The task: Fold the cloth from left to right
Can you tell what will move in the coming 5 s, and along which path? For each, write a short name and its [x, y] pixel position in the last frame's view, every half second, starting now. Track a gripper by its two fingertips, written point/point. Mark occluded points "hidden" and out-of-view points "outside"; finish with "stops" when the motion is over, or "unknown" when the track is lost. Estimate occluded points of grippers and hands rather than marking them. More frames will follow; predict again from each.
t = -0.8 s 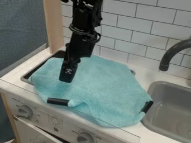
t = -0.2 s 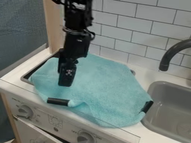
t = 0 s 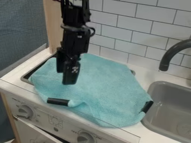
turquoise cloth: [93, 88] [93, 88] [93, 88] [93, 88] [93, 88] [93, 88] [93, 89] [88, 88] [82, 84] [80, 82] [79, 82]
black robot gripper: [60, 72]/[69, 84] [72, 73]/[89, 86] [95, 86]/[115, 100] [119, 99]/[141, 115] [128, 106]/[145, 119] [134, 111]/[145, 120] [138, 113]/[144, 119] [126, 99]/[131, 103] [101, 77]/[106, 80] [85, 71]/[90, 74] [79, 73]/[84, 78]

